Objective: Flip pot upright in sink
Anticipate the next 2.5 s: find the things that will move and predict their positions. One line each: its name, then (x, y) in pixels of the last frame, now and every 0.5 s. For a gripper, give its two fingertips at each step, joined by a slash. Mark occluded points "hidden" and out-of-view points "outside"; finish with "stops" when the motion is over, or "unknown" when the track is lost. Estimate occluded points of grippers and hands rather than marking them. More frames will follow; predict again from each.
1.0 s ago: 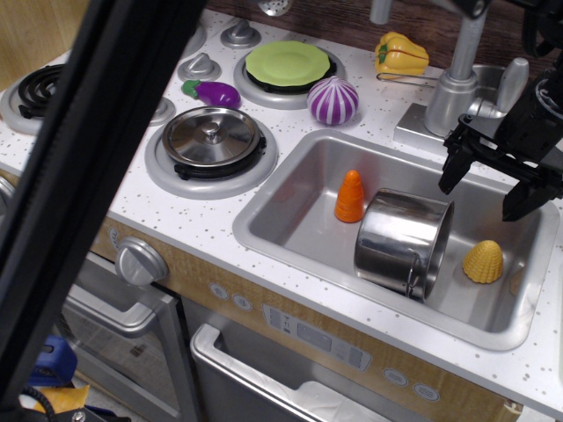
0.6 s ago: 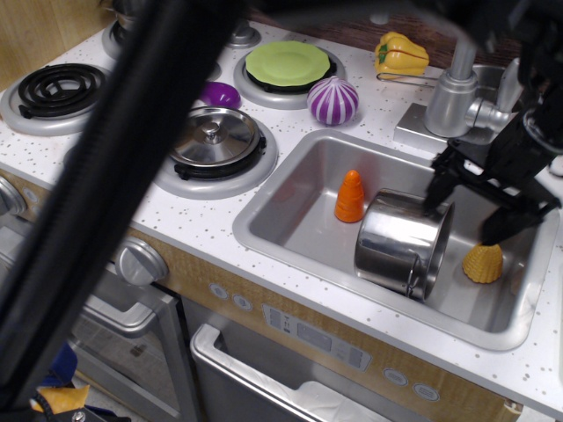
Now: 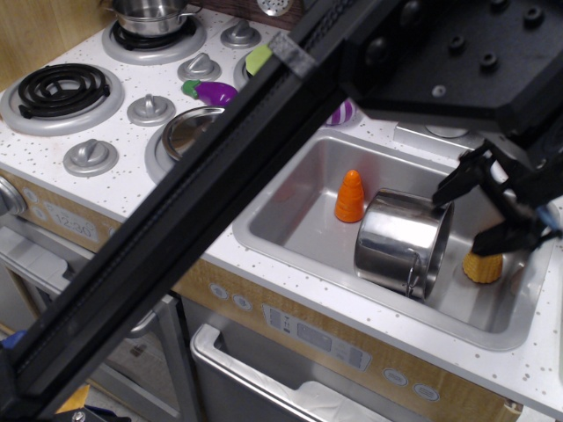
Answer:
steel pot: (404, 243) (402, 244) (398, 243) (402, 240) (427, 253) (413, 251)
black gripper: (436, 202)/(476, 250) (404, 207)/(443, 258) (381, 204)/(421, 235) (367, 204)/(386, 215) (374, 224)/(391, 235) (349, 211)/(389, 237)

